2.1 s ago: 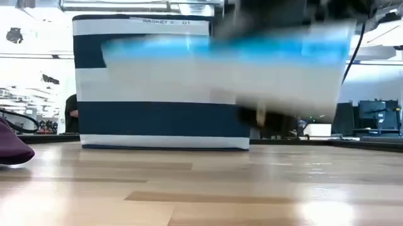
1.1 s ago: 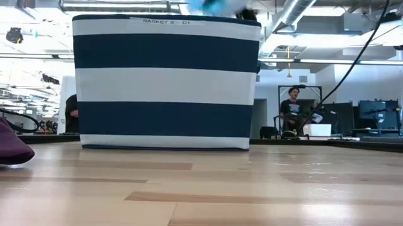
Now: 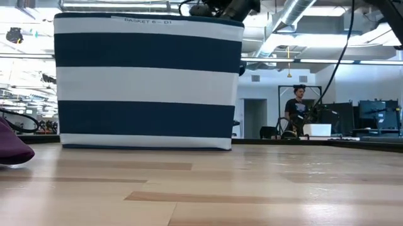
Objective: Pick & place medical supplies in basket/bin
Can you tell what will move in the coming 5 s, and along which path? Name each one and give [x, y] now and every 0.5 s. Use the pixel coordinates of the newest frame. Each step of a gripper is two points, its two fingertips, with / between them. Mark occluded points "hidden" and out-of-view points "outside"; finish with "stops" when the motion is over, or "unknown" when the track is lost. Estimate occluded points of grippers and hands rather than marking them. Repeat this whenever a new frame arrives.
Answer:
robot's left gripper: outside outside outside outside outside outside outside outside outside outside [61, 20]/[61, 20]
robot's right gripper: [191, 56]/[199, 65] outside outside outside outside outside outside outside outside outside outside

